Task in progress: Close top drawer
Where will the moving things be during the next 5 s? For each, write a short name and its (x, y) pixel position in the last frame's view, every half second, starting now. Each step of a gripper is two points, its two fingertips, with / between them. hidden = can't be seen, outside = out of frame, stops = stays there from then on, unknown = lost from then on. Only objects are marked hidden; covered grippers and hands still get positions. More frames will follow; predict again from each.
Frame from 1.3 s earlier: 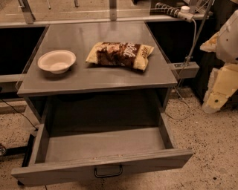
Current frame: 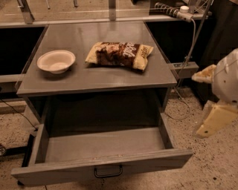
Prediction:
gray drawer with black handle: (103, 138) (103, 138) (103, 138) (103, 138) (103, 138) (103, 138) (103, 138) (103, 137) (103, 137) (103, 136) (103, 127)
white gripper with yellow fingers: (192, 78)/(196, 135) (185, 115)/(187, 140) (177, 133)/(179, 145) (170, 141)/(172, 150) (163, 149)/(164, 155) (153, 158)/(154, 163) (148, 161)/(148, 167) (148, 162)/(148, 166) (148, 162)/(148, 166) (148, 160)/(149, 173) (149, 145)/(149, 189)

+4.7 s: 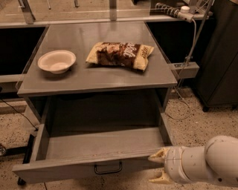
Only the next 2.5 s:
gray drawer with black handle: (103, 136) (102, 124) (102, 114) (102, 112) (102, 109) (102, 108)
white gripper with yellow fingers: (148, 158)/(149, 181) (147, 141)/(147, 181) (141, 128)/(139, 153) (141, 126)/(139, 143) (140, 124)/(140, 133) (140, 122)/(140, 127)

